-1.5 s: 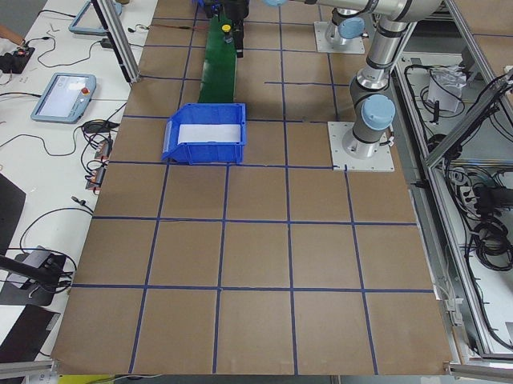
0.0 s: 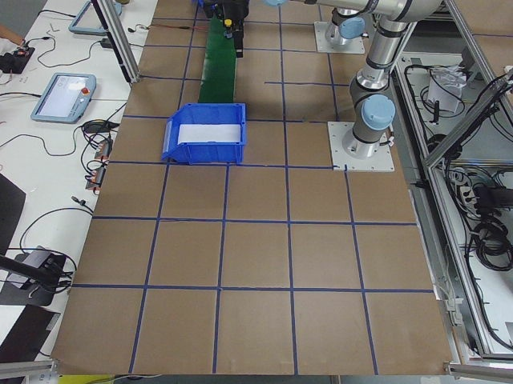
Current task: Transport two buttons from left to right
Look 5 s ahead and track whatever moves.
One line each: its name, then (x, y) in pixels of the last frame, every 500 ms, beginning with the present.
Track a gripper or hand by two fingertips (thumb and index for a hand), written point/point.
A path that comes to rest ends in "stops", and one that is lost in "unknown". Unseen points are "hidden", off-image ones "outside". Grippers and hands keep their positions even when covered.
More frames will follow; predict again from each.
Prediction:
robot's right gripper: (232, 27)/(224, 27) (223, 9)/(216, 8) outside outside outside outside outside outside outside outside outside

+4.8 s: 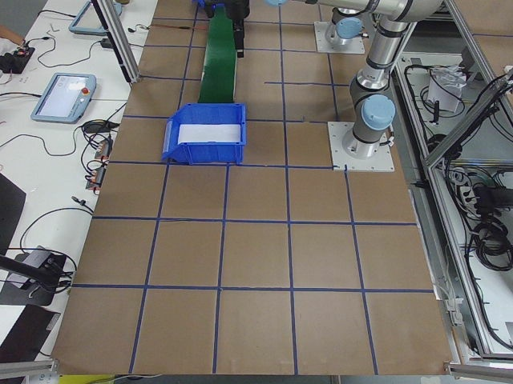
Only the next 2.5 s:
human hand: (24, 42)/(26, 46) (24, 26)/(30, 29) (25, 9)/(35, 13) (26, 1)/(37, 5) stops

